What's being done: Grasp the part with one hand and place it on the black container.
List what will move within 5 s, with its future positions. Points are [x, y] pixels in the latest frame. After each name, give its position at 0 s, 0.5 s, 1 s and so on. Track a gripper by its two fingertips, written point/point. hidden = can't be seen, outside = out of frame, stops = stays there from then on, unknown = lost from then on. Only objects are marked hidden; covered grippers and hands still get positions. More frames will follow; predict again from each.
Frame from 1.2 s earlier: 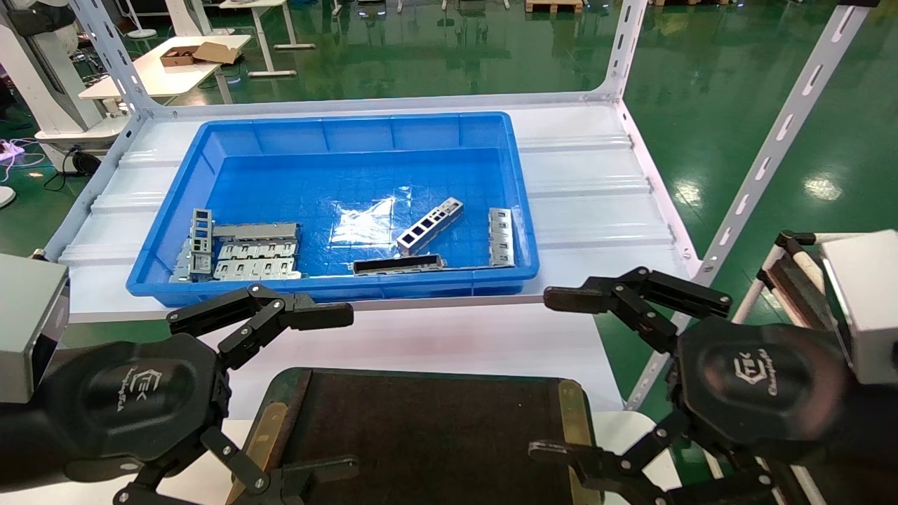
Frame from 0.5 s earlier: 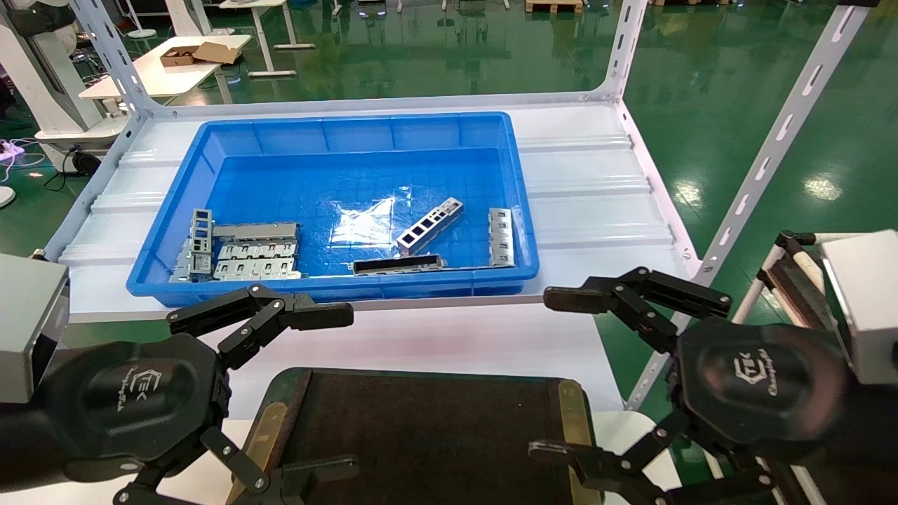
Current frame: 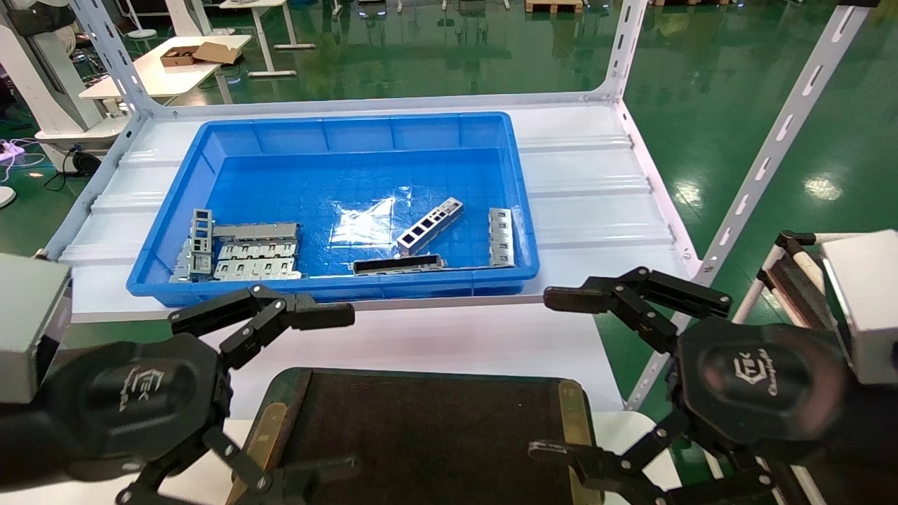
perforated silver metal bracket: [431, 226] [431, 226] [431, 226] [431, 226] [431, 226] [431, 226] [444, 194] [489, 188] [496, 334] [478, 416] [473, 415]
robot's left gripper: [351, 427]/[345, 314] [404, 306]/[376, 240] [446, 231]/[410, 192] [448, 225]/[411, 197] [440, 234]/[406, 210] [431, 231]/[410, 218] [436, 207]/[427, 200] [474, 190]/[467, 183] [483, 329]/[476, 319] [470, 430]/[462, 425] [476, 406]/[467, 405]
robot's right gripper: [589, 436]/[591, 318] [589, 436]/[591, 318] [589, 436]/[591, 318] [588, 435]/[591, 318] [583, 427]/[586, 322] [570, 402]/[573, 339] [565, 378]/[566, 358] [565, 371]/[565, 365] stops

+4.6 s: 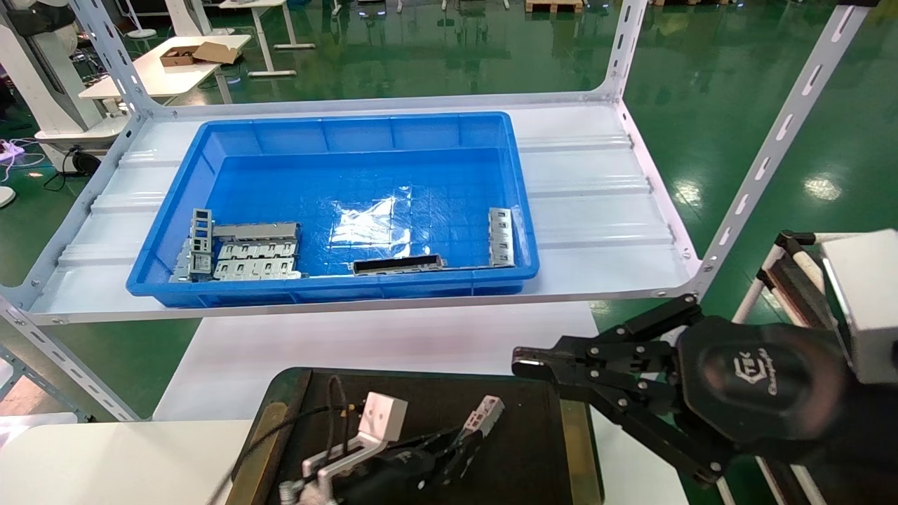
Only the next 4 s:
perforated silver metal bracket: [474, 428] [472, 411] [469, 405] [466, 413] [467, 416] stops
robot's left gripper: [471, 427]/[462, 423] [476, 403]/[467, 403] [468, 406]/[460, 406] [463, 413]/[454, 414] [464, 417]/[455, 418] [476, 398]/[459, 399] [452, 405]/[420, 395] [411, 439]/[374, 409] [387, 457]/[356, 408]
robot's right gripper: [565, 371]/[565, 365] [565, 371]/[565, 365] [565, 371]/[565, 365] [565, 371]/[565, 365] [565, 371]/[565, 365] [566, 384]/[568, 353] [574, 411]/[577, 332] [586, 431]/[588, 320] [589, 436]/[591, 318]

